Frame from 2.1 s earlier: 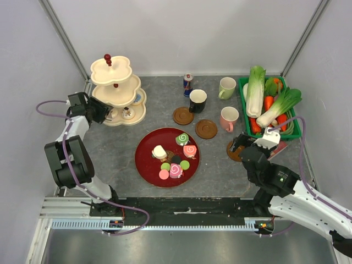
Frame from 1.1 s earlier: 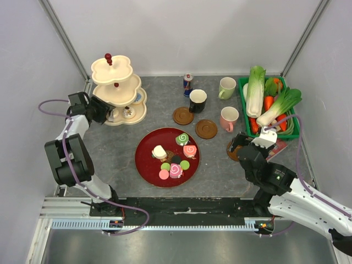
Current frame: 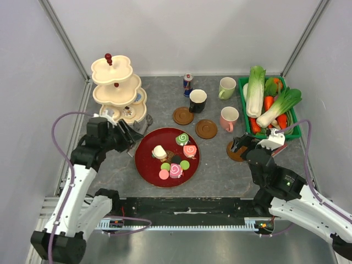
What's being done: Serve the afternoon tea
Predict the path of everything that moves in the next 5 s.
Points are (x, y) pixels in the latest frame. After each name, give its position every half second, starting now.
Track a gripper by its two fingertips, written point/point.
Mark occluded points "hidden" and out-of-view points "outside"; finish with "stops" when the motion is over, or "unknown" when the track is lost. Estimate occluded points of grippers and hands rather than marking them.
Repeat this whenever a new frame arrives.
metal tongs: (138, 134) (150, 154) (149, 163) (149, 171) (149, 176) (147, 175) (146, 174) (148, 177) (150, 178) stops
robot's left gripper: (134, 142)/(142, 136) (145, 160)/(155, 157) (144, 166)/(155, 163) (143, 175)/(153, 172) (143, 180)/(153, 178) (141, 182)/(151, 180) (137, 178)/(148, 176) (141, 181)/(151, 179) (143, 183)/(154, 183) stops
robot's right gripper: (236, 137)/(254, 143) (234, 138)/(252, 144) (234, 140)/(252, 146) (234, 141)/(252, 147) (233, 141)/(251, 148) (233, 142)/(251, 148) stops

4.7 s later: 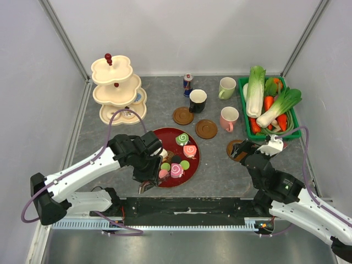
metal tongs: (153, 179) (152, 179) (151, 179) (152, 161) (136, 129) (116, 112) (104, 104) (102, 103) (101, 104) (101, 104) (125, 129)
pink sandwich cookie: (163, 174) (161, 173) (159, 174) (159, 151) (138, 115) (115, 99) (102, 94) (100, 93) (102, 94) stops
robot's left gripper: (147, 183)/(157, 185) (145, 183)/(155, 184) (147, 183)/(155, 184) (148, 167)/(156, 167) (135, 135)/(143, 133) (112, 117)/(120, 113) (100, 110)/(106, 105) (99, 106)/(105, 101) (100, 107)/(107, 100) (96, 110)/(104, 103) (117, 133)/(125, 128)
robot's right gripper: (235, 144)/(252, 150) (235, 143)/(252, 150) (235, 143)/(253, 150) (236, 143)/(253, 150) (237, 142)/(255, 149) (238, 140)/(257, 147) (240, 139)/(258, 146) stops

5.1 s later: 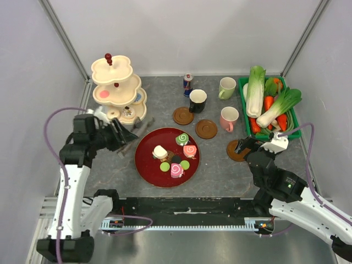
metal tongs: (134, 135) (152, 152) (146, 168) (147, 174) (151, 175) (152, 175) (152, 175) (153, 169) (153, 157) (154, 132) (131, 107)
green sandwich cookie: (165, 167) (165, 167) (165, 167) (165, 167) (165, 167) (164, 166) (163, 166) (163, 159) (165, 147) (164, 119) (134, 93)
robot's left gripper: (130, 141)/(138, 137) (146, 156)/(155, 155) (138, 173)/(148, 172) (141, 178)/(150, 177) (145, 179)/(154, 178) (146, 179)/(155, 180) (147, 179)/(155, 180) (149, 176)/(156, 177) (148, 165)/(156, 165) (150, 137)/(158, 136) (127, 110)/(134, 107)

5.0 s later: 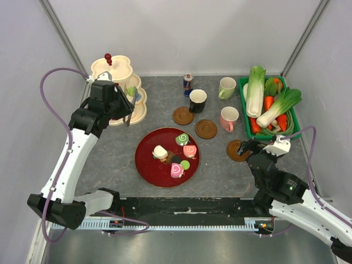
metal tongs: (129, 105) (120, 103) (114, 102) (115, 102) (126, 113) (145, 132) (157, 151) (158, 171) (157, 177) (159, 179) (160, 179)
green sandwich cookie: (131, 91) (123, 92) (115, 93) (118, 95) stops
robot's left gripper: (127, 109)/(133, 106) (118, 108)/(124, 104) (113, 108)/(119, 103) (113, 109)/(120, 103) (116, 113)/(123, 108) (131, 132)/(137, 129) (155, 155)/(163, 154) (152, 174)/(161, 174) (150, 182)/(158, 180) (152, 184)/(161, 182) (154, 182)/(162, 181)

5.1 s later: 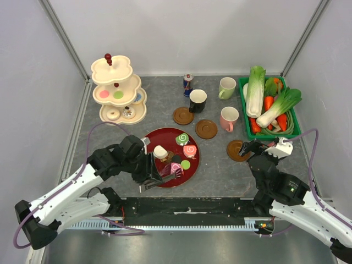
metal tongs: (160, 178) (157, 172) (144, 128) (114, 87) (94, 81) (96, 86) (96, 86) (89, 86) (84, 80) (123, 111) (171, 151)
pink swirl roll cake: (177, 169) (174, 163) (156, 110) (119, 67) (98, 64) (102, 69) stops
robot's left gripper: (154, 182)/(161, 180) (152, 176)/(158, 174) (147, 135)/(153, 134) (111, 87)/(115, 83) (92, 90)/(94, 85) (97, 91)/(98, 86) (96, 93)/(98, 87) (88, 94)/(91, 86) (77, 89)/(81, 80) (146, 108)/(154, 105) (163, 158)/(171, 158)

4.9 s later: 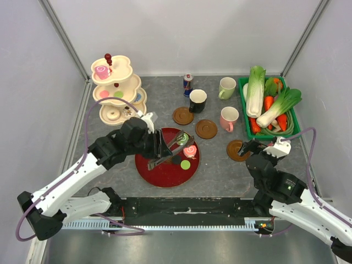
metal tongs: (172, 150) (165, 161) (159, 171) (161, 172) (162, 171) (163, 170) (165, 169) (166, 168) (166, 166) (162, 157) (157, 144)
black sandwich cookie: (176, 160) (176, 160) (176, 159) (175, 157) (173, 156) (173, 155) (174, 154) (175, 154) (175, 155) (171, 147) (166, 133)
robot's left gripper: (164, 153)/(172, 153) (152, 171)/(160, 171) (153, 174)/(161, 174) (155, 174)/(163, 175) (156, 172)/(164, 173) (157, 172)/(165, 172) (159, 170)/(167, 170) (159, 169)/(168, 169) (161, 167)/(168, 167) (159, 162)/(166, 162) (145, 135)/(152, 132)

